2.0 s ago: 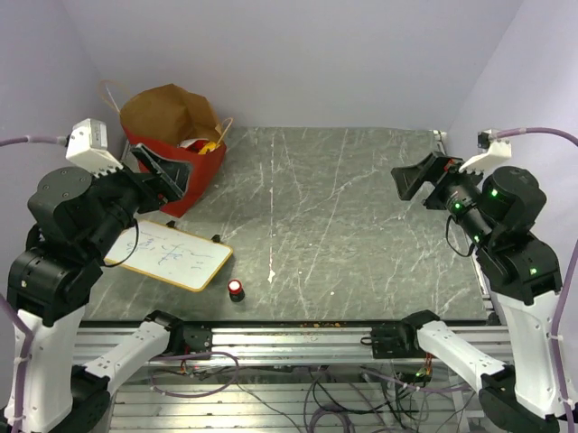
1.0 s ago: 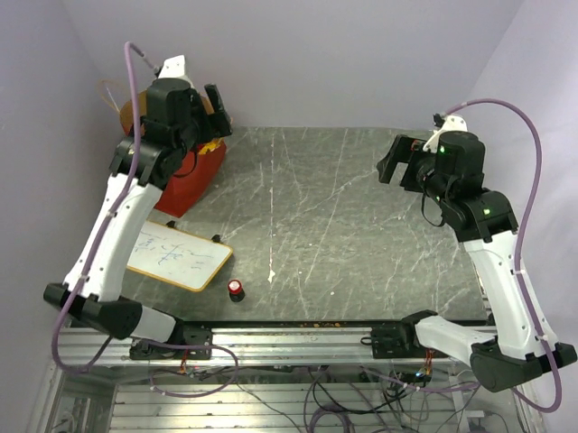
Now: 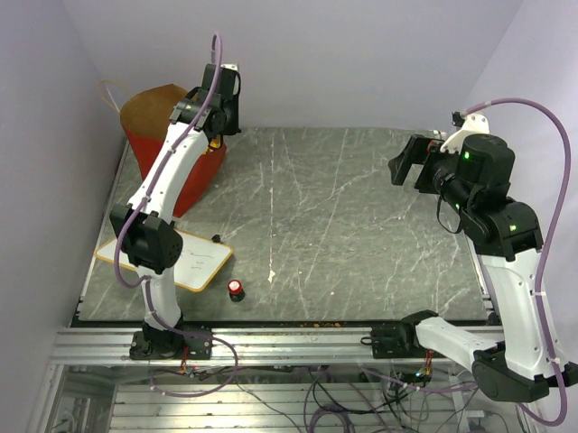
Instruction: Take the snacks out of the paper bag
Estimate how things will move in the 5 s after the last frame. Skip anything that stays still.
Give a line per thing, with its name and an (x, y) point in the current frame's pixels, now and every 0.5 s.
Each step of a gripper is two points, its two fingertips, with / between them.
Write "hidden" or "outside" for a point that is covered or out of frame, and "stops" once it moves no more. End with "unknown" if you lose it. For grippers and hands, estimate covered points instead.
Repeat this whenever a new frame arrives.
red paper bag: (173, 147) (184, 152) (223, 166) (283, 192) (310, 205) (310, 205) (310, 205) (309, 204) (297, 189) (277, 168) (273, 167)
large red snack bag: hidden hidden (246, 168) hidden hidden (319, 213) (319, 213) (319, 213) (307, 199) (286, 177) (281, 174)
purple candy packet: hidden hidden (252, 172) (303, 214) (330, 235) (331, 235) (331, 235) (330, 235) (316, 222) (295, 201) (287, 200)
yellow candy packet: (209, 148) (221, 151) (259, 166) (312, 208) (338, 228) (337, 227) (337, 227) (336, 227) (322, 213) (300, 192) (294, 191)
robot's left gripper: (230, 128)/(232, 128) (252, 138)/(252, 138) (296, 156)/(296, 156) (360, 208)/(360, 208) (375, 221)/(378, 222) (289, 141)/(312, 140) (264, 139)/(279, 134) (284, 133)/(285, 133) (278, 115)/(278, 115) (263, 91)/(263, 91) (269, 103)/(269, 103)
robot's right gripper: (391, 162)/(430, 167) (390, 164)/(428, 171) (389, 165)/(426, 174) (389, 169)/(425, 179) (405, 171)/(442, 186) (404, 172)/(441, 187) (396, 171)/(434, 183) (395, 173)/(434, 180) (386, 172)/(424, 175) (376, 174)/(413, 176) (353, 181)/(386, 175)

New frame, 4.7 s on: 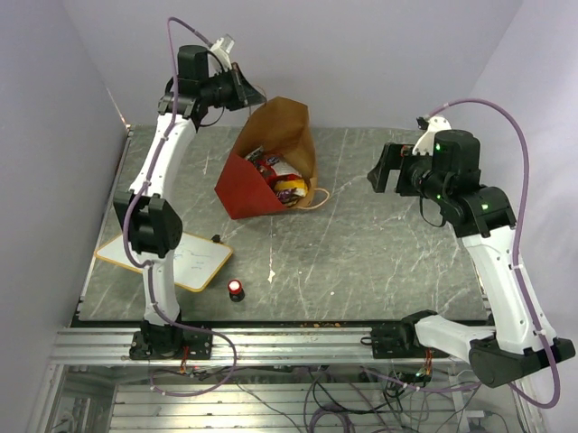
red paper bag: (270, 162) (275, 171) (277, 176) (279, 180) (279, 182) (279, 182) (280, 183) (281, 183) (275, 189) (270, 192) (269, 190)
large red snack bag: (279, 171) (282, 177) (283, 179) (281, 179) (281, 178) (281, 176) (281, 177) (279, 181) (276, 184) (276, 176) (278, 160)
purple candy packet: (285, 196) (289, 204) (291, 208) (291, 213) (291, 214) (291, 215) (292, 212) (293, 211) (278, 220) (268, 221) (268, 220)
yellow candy packet: (292, 187) (295, 196) (296, 201) hidden hidden (301, 208) (302, 207) (300, 204) (292, 213) (286, 216) (285, 214)
robot's left gripper: (268, 100)/(268, 100) (270, 109)/(270, 109) (269, 124)/(269, 124) (267, 127)/(267, 127) (266, 130)/(266, 130) (266, 133)/(266, 133) (265, 133)/(265, 133) (264, 137)/(264, 137) (252, 131)/(252, 131) stops
robot's right gripper: (369, 175)/(404, 176) (334, 186)/(365, 173) (296, 204)/(317, 182) (292, 201)/(301, 182) (282, 204)/(284, 182) (275, 205)/(275, 186) (275, 190)/(275, 188) (274, 177)/(274, 175) (277, 169)/(277, 167) (279, 155)/(280, 153) (278, 143)/(279, 142)

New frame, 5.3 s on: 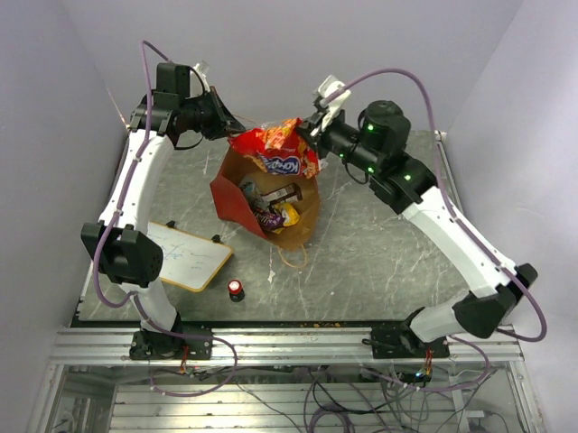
red paper bag: (268, 189) (267, 187) (266, 184) (267, 187) (269, 190) (271, 194) (267, 202) (268, 207) stops
large red snack bag: (278, 150) (341, 120) (410, 196) (425, 226) (411, 227) stops
purple candy packet: (268, 219) (271, 217) (272, 210) (270, 210) (267, 211) (266, 213) (265, 219) (259, 228) stops
yellow candy packet: (285, 213) (285, 209) (281, 198) (280, 197) (281, 197) (281, 199) (283, 206) stops
brown and white snack packet: hidden hidden (265, 200) (265, 201) (265, 201) (266, 203) (270, 208) (270, 212) hidden hidden hidden
robot's left gripper: (245, 129)/(245, 129) (243, 129)/(243, 129) (242, 132)/(242, 132) (246, 134)/(246, 134) (261, 138)/(261, 138) (275, 155)/(275, 155) (269, 174)/(269, 174) stops
robot's right gripper: (292, 125)/(293, 124) (365, 91)/(367, 91) (436, 169)/(437, 169) (434, 204)/(436, 204) (375, 214)/(386, 215) (360, 187)/(379, 184) (295, 225)/(302, 204) (272, 246)/(272, 223) (258, 238)/(266, 217) (257, 239)/(264, 222) (261, 232)/(265, 225)

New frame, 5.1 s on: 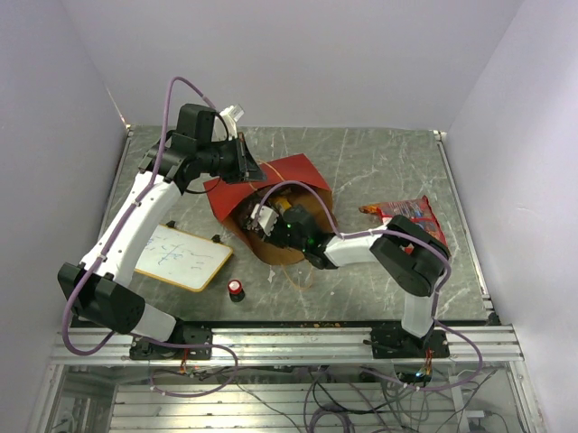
purple candy packet: (258, 226) (274, 223) (302, 223) (343, 222) (361, 226) (366, 235) (368, 244) (368, 244) hidden (368, 244) (368, 244)
robot's left gripper: (267, 178)/(267, 178) (266, 177)/(266, 177) (265, 173)/(265, 173) (262, 164)/(262, 164) (258, 159)/(258, 159) (258, 157)/(258, 157) (259, 159)/(259, 159) (260, 162)/(260, 162) (263, 162)/(263, 162) (266, 161)/(266, 161) (267, 153)/(267, 153)
robot's right gripper: (262, 231)/(265, 225) (270, 230)/(273, 224) (306, 228)/(311, 221) (349, 236)/(355, 233) (366, 232)/(372, 231) (363, 241)/(369, 241) (361, 239)/(373, 239) (347, 225)/(362, 220) (291, 248)/(301, 233) (279, 215)/(289, 206) (278, 211)/(291, 200)

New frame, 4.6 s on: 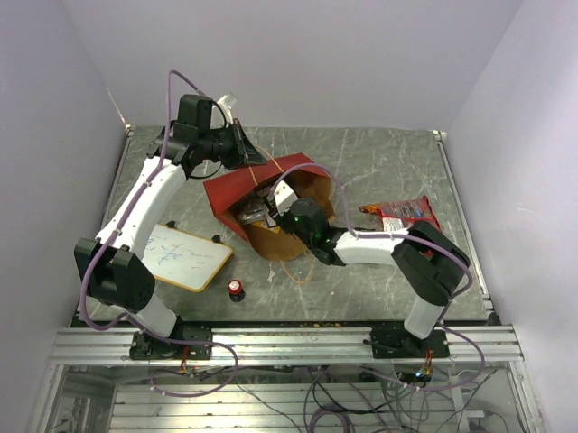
yellow candy packet: (284, 209) (284, 209) (284, 209) (281, 208) (282, 209) (295, 217) (320, 230) (346, 244) (356, 244) (358, 249) (359, 256)
robot's left gripper: (266, 161)/(266, 161) (267, 153)/(267, 153) (269, 153)/(269, 153) (269, 153)/(269, 153) (268, 154)/(268, 154) (268, 154)/(268, 154) (268, 157)/(268, 157) (264, 155)/(264, 155) (264, 174)/(264, 174) (274, 172)/(274, 172) (274, 169)/(274, 169)
robot's right gripper: (279, 213)/(290, 204) (278, 212)/(291, 201) (283, 211)/(289, 206) (284, 210)/(285, 209) (285, 207)/(287, 206) (302, 221)/(303, 220) (338, 240)/(340, 239) (355, 248)/(358, 248) (360, 237)/(362, 237) (367, 253)/(370, 254) (344, 239)/(362, 238)

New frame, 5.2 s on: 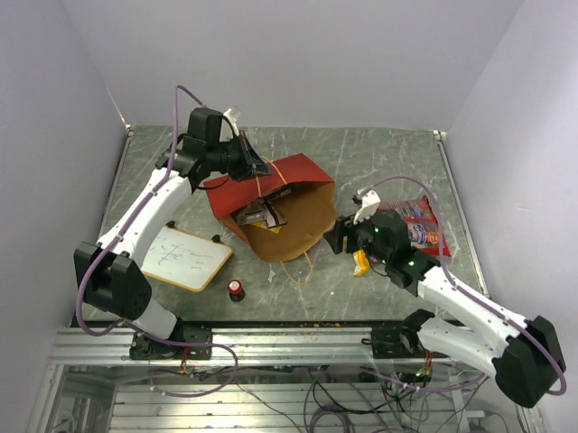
brown and white snack packet: (273, 213) (273, 213) (273, 213) (273, 213) (273, 213) (273, 211) (278, 214) (300, 222) (347, 236) hidden hidden
robot's left gripper: (273, 172)/(273, 172) (275, 173)/(275, 173) (279, 166)/(279, 166) (281, 159)/(281, 159) (281, 159)/(281, 159) (278, 164)/(278, 164) (277, 168)/(277, 168) stops
robot's right gripper: (324, 234)/(341, 227) (286, 233)/(299, 217) (269, 222)/(285, 207) (266, 215)/(283, 202) (271, 216)/(281, 209) (276, 216)/(278, 215) (284, 218)/(285, 217) (305, 222)/(307, 221) (356, 240)/(357, 239) (360, 250)/(361, 250) (356, 253)/(358, 253)

